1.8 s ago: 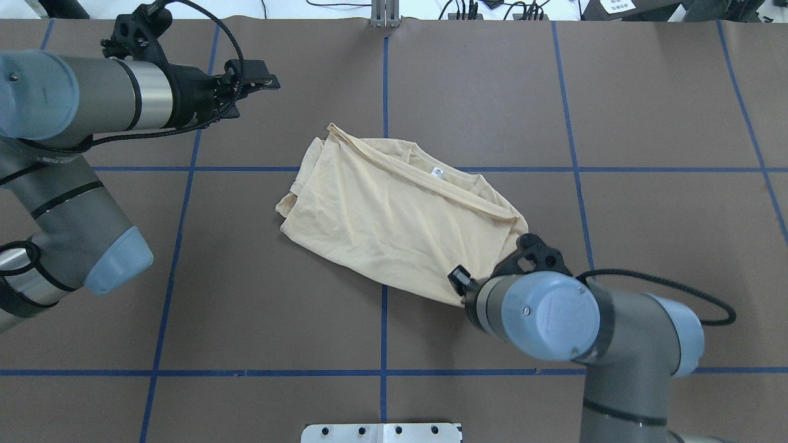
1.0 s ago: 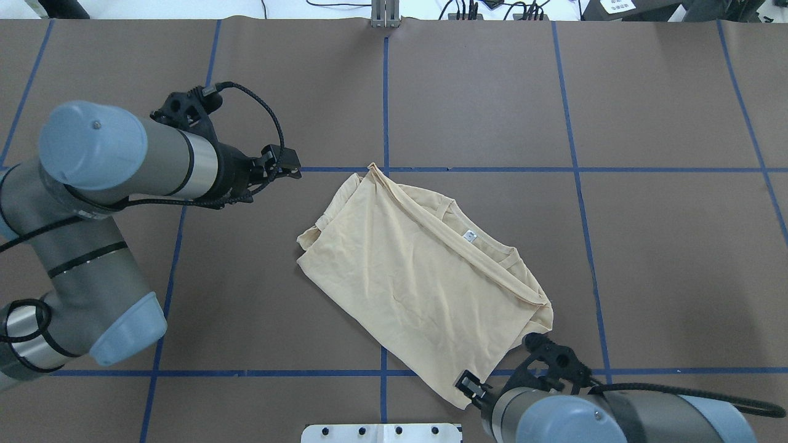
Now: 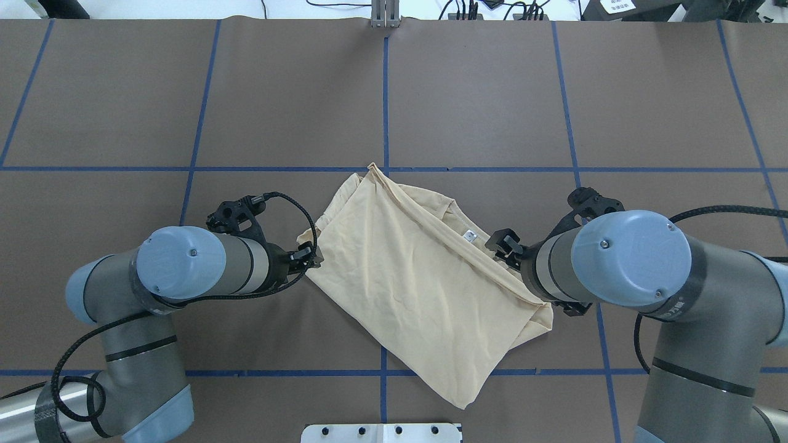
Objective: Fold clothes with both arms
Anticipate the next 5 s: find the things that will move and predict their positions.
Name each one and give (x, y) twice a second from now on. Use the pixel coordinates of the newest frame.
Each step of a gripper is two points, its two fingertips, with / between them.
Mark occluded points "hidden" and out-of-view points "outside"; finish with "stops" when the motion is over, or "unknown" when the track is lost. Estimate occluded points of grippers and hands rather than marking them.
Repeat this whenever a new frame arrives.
cream T-shirt: (425, 279) (425, 279) (425, 279) (422, 278) (407, 271) (374, 243) (342, 214) (335, 209) stops
robot's left gripper: (287, 276)/(317, 261) (288, 268)/(317, 256) (294, 266)/(320, 255) (301, 260)/(312, 256) (285, 228)/(286, 227) (268, 161)/(269, 161) (281, 114)/(282, 114) (268, 96)/(279, 94) (236, 107)/(264, 102) stops
robot's right gripper: (499, 258)/(543, 294) (502, 256)/(546, 291) (503, 256)/(546, 291) (503, 257)/(546, 291) (504, 257)/(546, 291) (502, 256)/(545, 290) (471, 248)/(513, 282) (434, 249)/(474, 282) (397, 277)/(428, 317) (373, 281)/(392, 319) (375, 278)/(390, 312)

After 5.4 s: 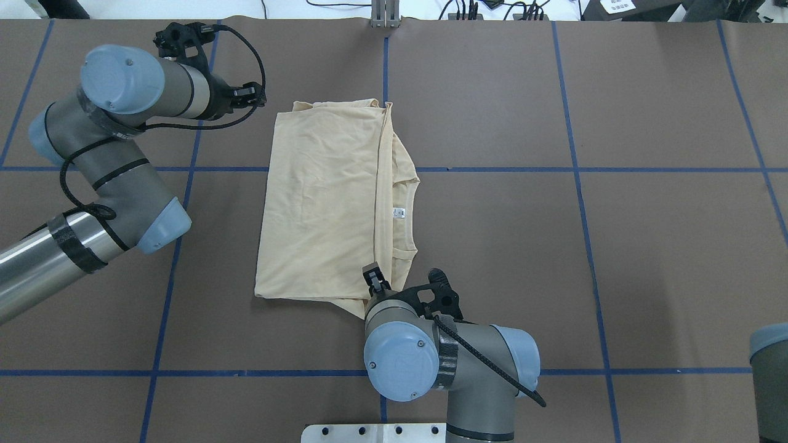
cream T-shirt: (334, 207) (334, 207) (334, 207) (334, 207) (339, 210) (344, 216) (347, 222) stops
robot's left gripper: (233, 107)/(262, 101) (233, 107)/(262, 101) (233, 107)/(262, 100) (232, 108)/(260, 101) (231, 109)/(259, 102) (244, 140)/(272, 124) (261, 250)/(294, 219) (258, 301)/(286, 266) (255, 312)/(281, 278) (268, 323)/(292, 295) (275, 327)/(294, 305)
robot's right gripper: (376, 278)/(393, 315) (379, 282)/(395, 319) (382, 291)/(391, 310) (383, 299)/(384, 301) (389, 301)/(390, 302) (404, 313)/(405, 315) (404, 319)/(405, 321) stops

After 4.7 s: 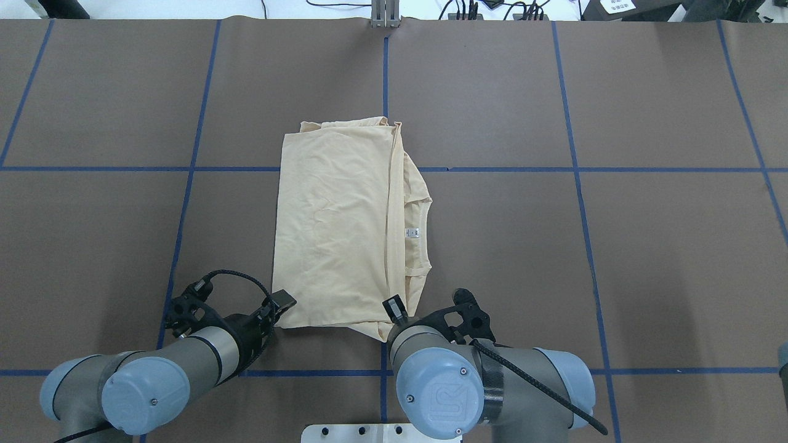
cream T-shirt: (348, 228) (348, 228) (348, 228) (350, 232) (351, 234) (351, 233) (351, 233) (350, 228) (344, 220) (338, 211) (337, 196)
robot's left gripper: (271, 324)/(293, 299) (277, 328)/(295, 307) (282, 323)/(292, 311) (290, 321)/(291, 321) (296, 345)/(297, 344) (290, 339)/(291, 338) (276, 271)/(277, 270) (284, 214)/(285, 214) (276, 183)/(276, 183) (275, 167)/(276, 166) (277, 148)/(278, 147)
robot's right gripper: (403, 324)/(404, 326) (402, 324)/(403, 326) (401, 324)/(402, 326) (403, 324)/(404, 326) (408, 341)/(409, 343) (421, 300)/(422, 302) (406, 240)/(407, 242) (393, 205)/(394, 207) (386, 176)/(387, 178) (384, 154)/(385, 156) (382, 137)/(384, 139)

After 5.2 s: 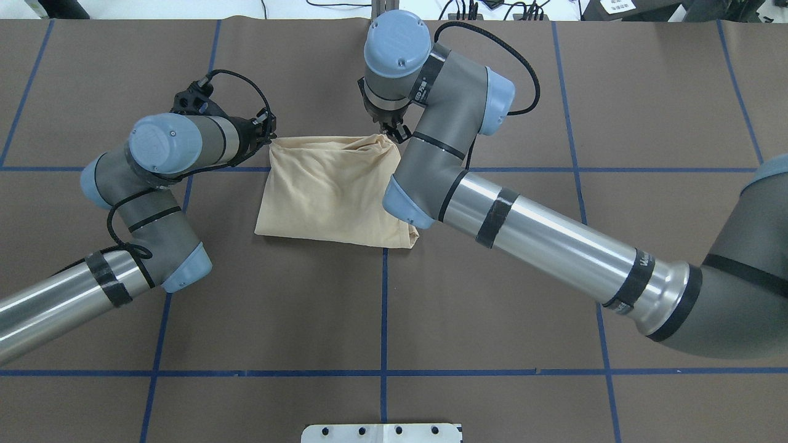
robot's left gripper: (271, 137)/(273, 134) (250, 113)/(266, 94) (226, 111)/(259, 87) (127, 99)/(166, 92) outside/(20, 100) outside outside outside outside outside outside
robot's right gripper: (380, 122)/(385, 128) (381, 76)/(406, 110) (425, 68)/(455, 102) (524, 68)/(565, 94) (652, 99)/(700, 116) (780, 149)/outside outside outside outside stops

